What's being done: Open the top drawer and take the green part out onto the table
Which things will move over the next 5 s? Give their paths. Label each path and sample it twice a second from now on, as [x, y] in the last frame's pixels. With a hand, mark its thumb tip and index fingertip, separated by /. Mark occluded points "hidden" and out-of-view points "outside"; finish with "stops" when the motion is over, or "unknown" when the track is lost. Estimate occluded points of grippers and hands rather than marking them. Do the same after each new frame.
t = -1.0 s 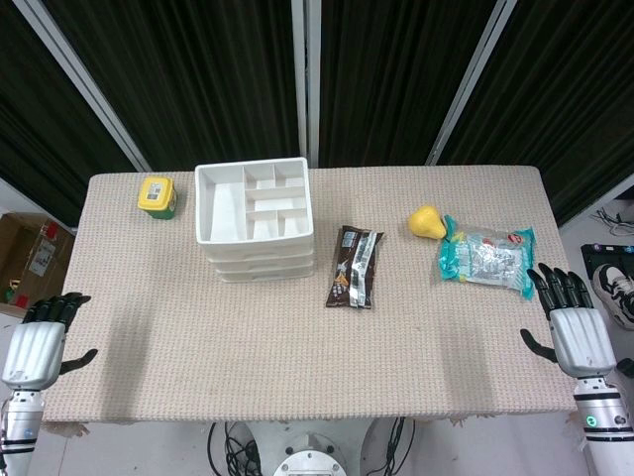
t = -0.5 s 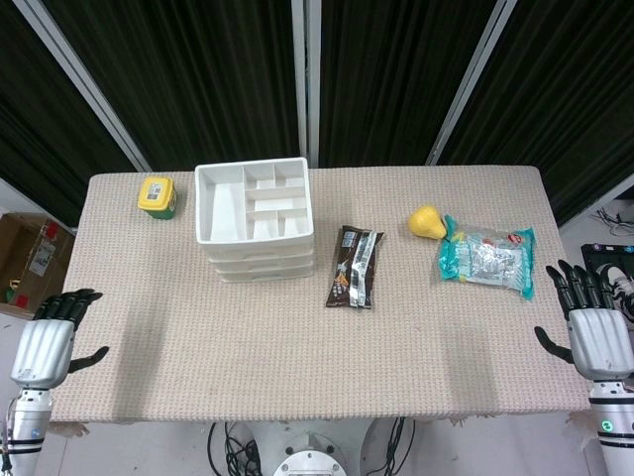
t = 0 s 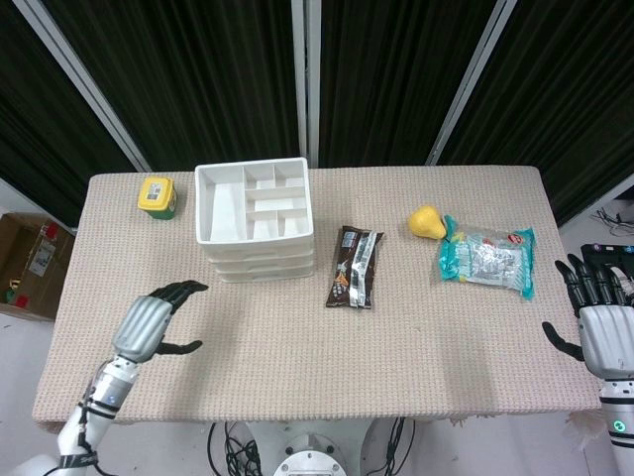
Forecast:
clear plastic top drawer: [257, 218] [257, 218] [257, 218] [257, 218] [258, 219] [258, 222] [258, 228] [258, 229] [258, 229] [258, 240] [262, 265]
green and black part: hidden hidden hidden hidden hidden hidden hidden hidden hidden [262, 248] [264, 263]
small red cap: hidden hidden hidden hidden hidden hidden [298, 240] [298, 240] [298, 240] [299, 247] [302, 269]
left robot hand: [201, 343]/[208, 288] [272, 317]/[280, 276] [283, 301]/[282, 260] [279, 291]/[275, 254] [279, 286]/[278, 256] [278, 288]/[278, 260] [275, 302]/[273, 269] [244, 309]/[243, 272] [235, 299]/[241, 261] [236, 299]/[242, 273] [240, 323]/[247, 299]

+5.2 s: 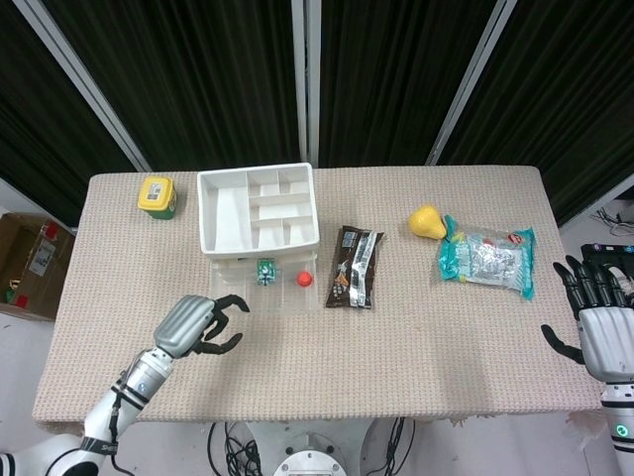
green and black part: [266, 271] [266, 267] [266, 267] [266, 267] [266, 267] [263, 266] [255, 268] [280, 316] [308, 352] [287, 358] [280, 358]
left robot hand: [242, 335]/[249, 310] [227, 341]/[236, 294] [233, 305]/[250, 270] [245, 287]/[264, 260] [256, 277]/[275, 255] [258, 274]/[278, 259] [251, 278]/[268, 260] [281, 328]/[294, 313] [310, 362]/[325, 353] [299, 358]/[332, 332] [184, 303]/[182, 250]
right robot hand: [543, 326]/[555, 264] [548, 327]/[560, 265] [547, 329]/[560, 266] [549, 331]/[563, 269] [552, 334]/[567, 271] [553, 335]/[568, 272] [550, 333]/[564, 270] [547, 334]/[560, 271] [548, 335]/[561, 273] [548, 334]/[561, 272] [542, 333]/[552, 272]

